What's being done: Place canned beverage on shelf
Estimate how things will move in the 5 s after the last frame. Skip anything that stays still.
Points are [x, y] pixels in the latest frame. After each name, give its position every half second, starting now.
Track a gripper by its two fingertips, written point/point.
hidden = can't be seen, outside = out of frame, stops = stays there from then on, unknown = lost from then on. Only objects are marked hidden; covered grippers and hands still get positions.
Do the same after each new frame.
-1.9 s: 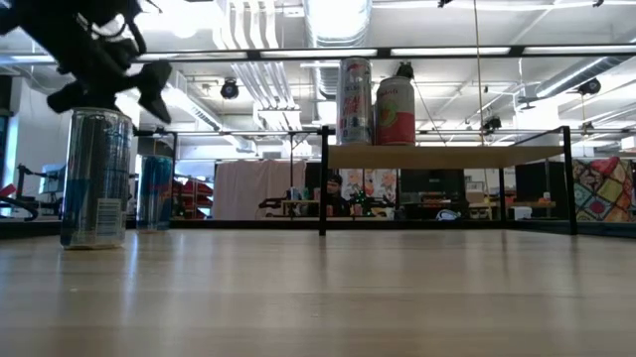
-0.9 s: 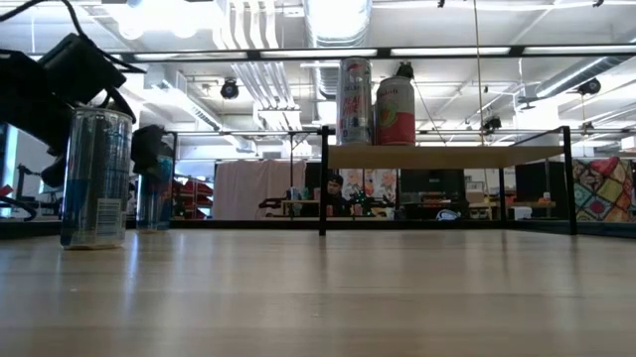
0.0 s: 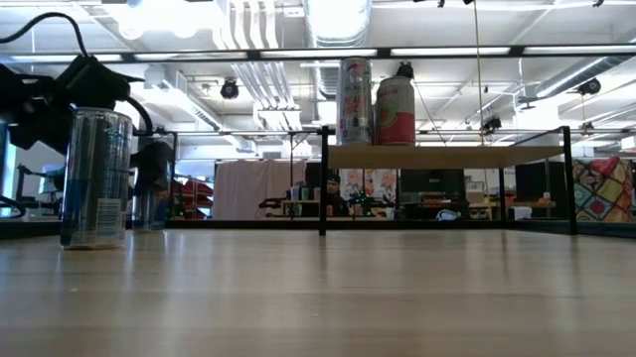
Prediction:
blue and silver Red Bull can: [150, 192] [180, 179] [211, 145] [247, 49] [298, 18] [324, 11] [333, 13] [343, 4] [396, 26] [430, 68] [424, 118]
robot's left gripper: [137, 192]/[166, 187] [154, 196]/[179, 191] [229, 152]/[237, 144] [256, 48]/[255, 28] [313, 28]/[317, 10] [337, 15]/outside [345, 13]/outside [343, 6]/outside [306, 1]/outside [285, 23]/[291, 1] [272, 39]/[280, 17]
robot's right gripper: outside/[412, 3] outside/[413, 2] outside outside/[397, 9] outside/[358, 5] outside outside/[333, 6] outside [392, 2]/[396, 16] [419, 45]/[423, 54] [416, 99]/[419, 108]

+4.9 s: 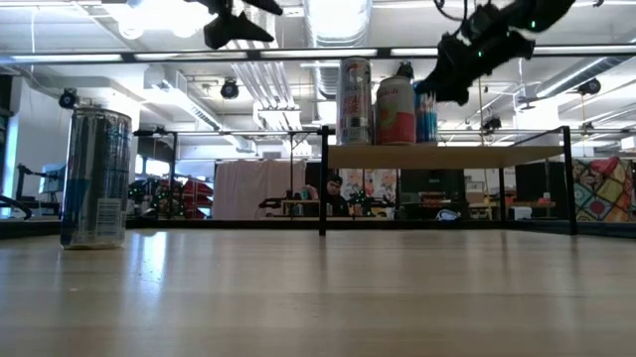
blue and silver Red Bull can: [96, 178] [96, 178] [96, 178] [96, 178] [96, 178] [96, 178] [96, 178] [96, 178] [119, 159] [175, 112] [231, 64]
robot's left gripper: [272, 37]/[280, 14] [274, 39]/[282, 17] [264, 45]/[272, 23] [242, 85]/[255, 66] [202, 82]/[217, 56] [169, 64]/[174, 33] [129, 96]/[122, 66] [115, 117]/[94, 86] [115, 160]/[101, 147] [150, 127]/[154, 116] [224, 58]/[240, 38]
robot's right gripper: [417, 90]/[420, 99] [413, 106]/[415, 115] [413, 90]/[417, 102] [420, 42]/[424, 58] [440, 35]/[443, 50] [453, 1]/[456, 22] outside/[466, 1] outside/[445, 12] outside/[422, 24] outside outside/[355, 20]

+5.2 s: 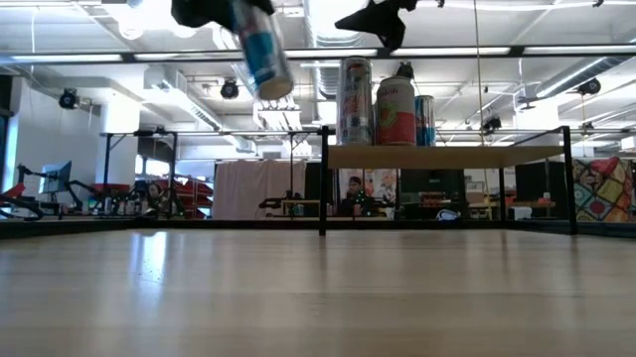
blue and silver Red Bull can: [260, 45] [318, 19] [351, 9] [391, 5] [440, 2] [452, 4] [452, 0] [449, 0] [430, 18] stops
robot's left gripper: [251, 38]/[268, 16] [308, 12]/outside [333, 1]/outside outside outside outside outside outside outside stops
robot's right gripper: outside/[341, 21] outside/[334, 12] outside/[336, 26] outside/[359, 9] outside/[419, 2] outside outside outside outside/[434, 26] outside/[430, 10] outside/[414, 0]

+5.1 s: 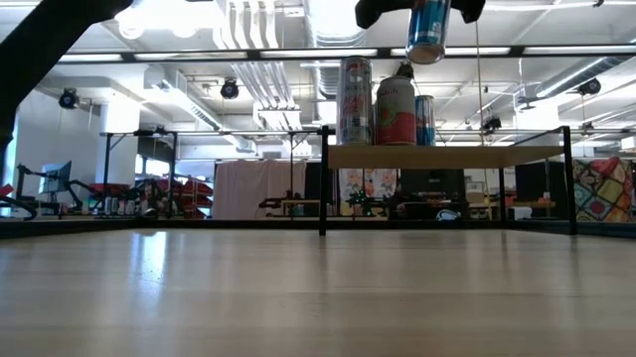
blue and silver Red Bull can: [430, 19] [431, 19] [432, 20] [439, 43] [446, 67] [438, 109] [431, 121] stops
robot's left gripper: outside outside outside [425, 1]/outside outside outside outside stops
robot's right gripper: outside outside outside outside/[433, 3] [444, 26]/[445, 39] [432, 76]/[433, 88] [425, 92]/[426, 102] [425, 94]/[425, 105] [425, 85]/[426, 100] [441, 68]/[444, 85] [483, 39]/[491, 60]

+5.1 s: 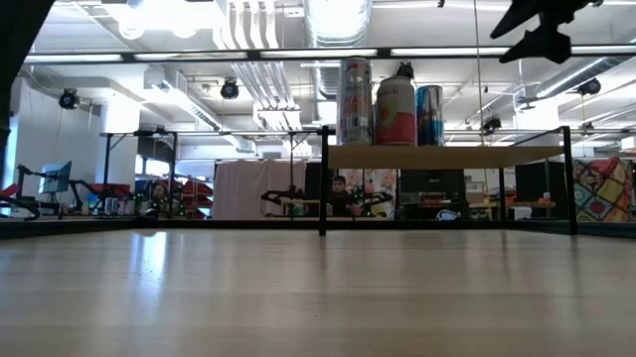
robot's left gripper: outside outside [302, 7]/outside [291, 70]/[295, 29] [315, 64]/[318, 27] [308, 50]/[307, 15] [308, 46]/[304, 9] [306, 52]/[301, 15] [306, 53]/[301, 15] [304, 57]/[299, 19] [310, 37]/outside
robot's right gripper: [489, 38]/[497, 59] [498, 28]/[504, 56] [420, 29]/[424, 61] [413, 44]/[415, 82] [460, 39]/[465, 73] outside outside outside outside outside outside/[609, 1]

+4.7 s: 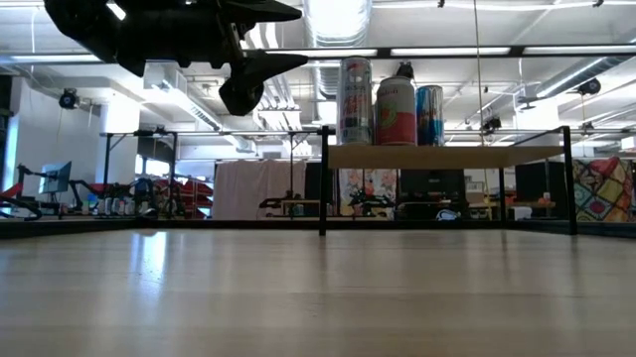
blue and silver Red Bull can: hidden [507, 52] [455, 46] [428, 35] [425, 32] [424, 28] [430, 2] [421, 0] [422, 0] [430, 1] [455, 90]
robot's left gripper: [304, 57]/[299, 19] [313, 37]/[311, 5] [366, 46]/outside [415, 62]/[431, 19] [407, 72]/[424, 47] [406, 76]/[420, 58] outside outside outside outside [415, 25]/outside
robot's right gripper: outside outside/[542, 18] outside/[482, 25] outside/[481, 14] outside/[470, 7] outside/[477, 2] outside outside outside outside outside/[466, 0]

